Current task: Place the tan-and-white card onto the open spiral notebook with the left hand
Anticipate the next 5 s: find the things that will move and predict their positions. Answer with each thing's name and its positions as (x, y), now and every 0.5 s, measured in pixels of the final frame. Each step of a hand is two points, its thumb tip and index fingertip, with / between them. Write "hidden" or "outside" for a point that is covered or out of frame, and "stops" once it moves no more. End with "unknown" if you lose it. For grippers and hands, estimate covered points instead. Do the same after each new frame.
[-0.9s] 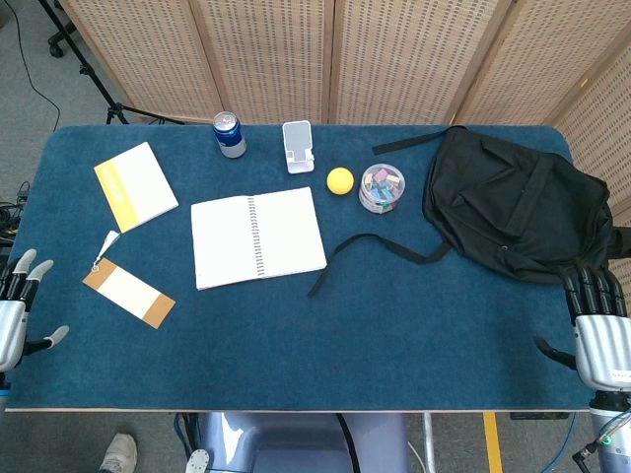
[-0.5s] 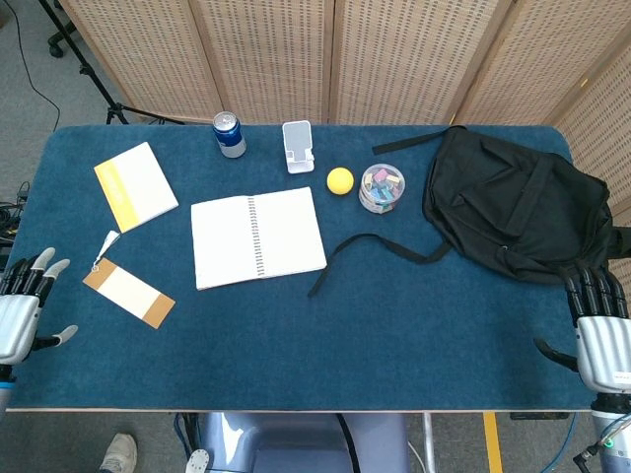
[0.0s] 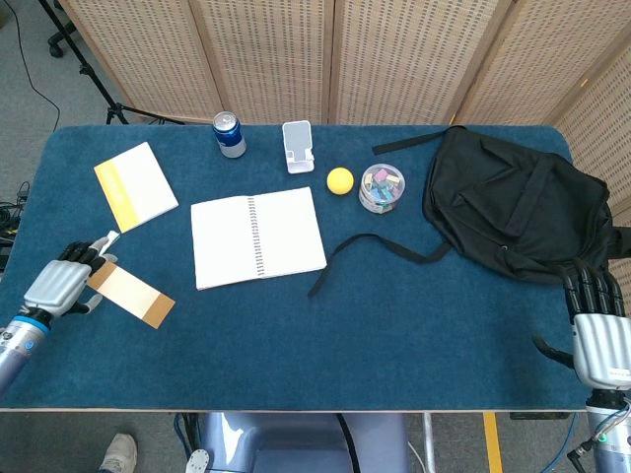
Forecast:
tan-and-white card with tassel: (129, 293) (129, 293) (129, 293) (129, 293) (129, 293) (125, 299) (134, 264) (209, 205) (250, 227) (270, 235) (269, 231)
left robot hand: (101, 297)/(116, 258) (111, 310)/(127, 267) (118, 313)/(136, 271) (122, 313)/(140, 273) (124, 314)/(143, 274) (122, 315)/(137, 284) (130, 278)/(148, 245) (214, 214)/(230, 199) (255, 233)/(270, 220) (275, 241)/(291, 229) (276, 239)/(292, 228)
right robot hand: (533, 337)/(562, 268) (532, 337)/(563, 267) (533, 336)/(564, 266) (534, 335)/(566, 266) (532, 337)/(564, 267) (532, 337)/(563, 267) (534, 336)/(566, 265) (548, 326)/(586, 257) (566, 317)/(609, 250) (575, 317)/(622, 251) (580, 316)/(629, 251)

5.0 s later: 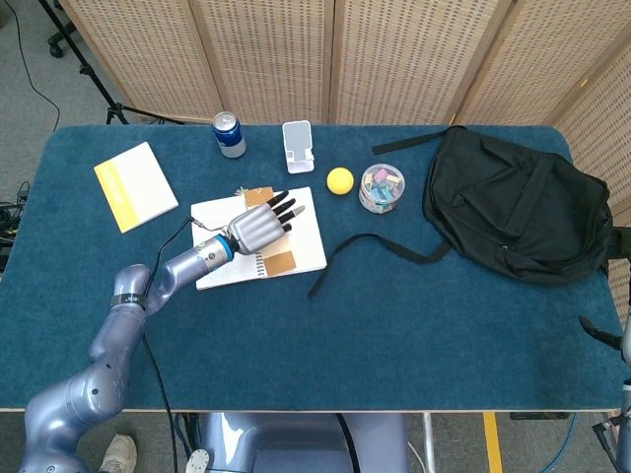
left robot hand: (276, 239)/(292, 228) (273, 237)/(289, 225) (275, 239)/(295, 219) (269, 260)/(298, 230) (256, 283)/(290, 246) (247, 290)/(278, 252) (249, 292)/(282, 257) (250, 295)/(285, 263) stops

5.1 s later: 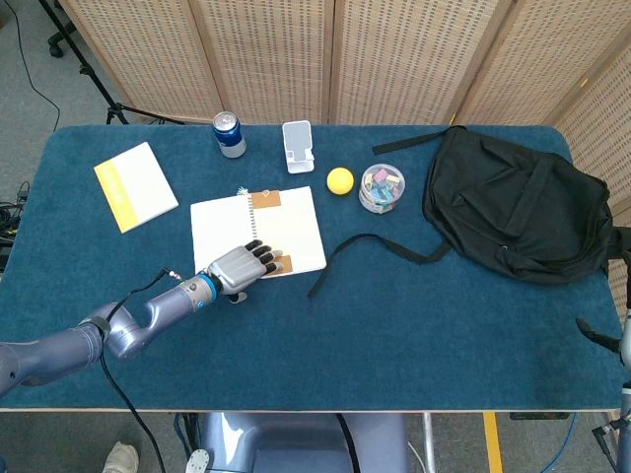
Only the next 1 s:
left robot hand: (246, 296)/(283, 266) (246, 296)/(282, 267) (246, 286)/(278, 254)

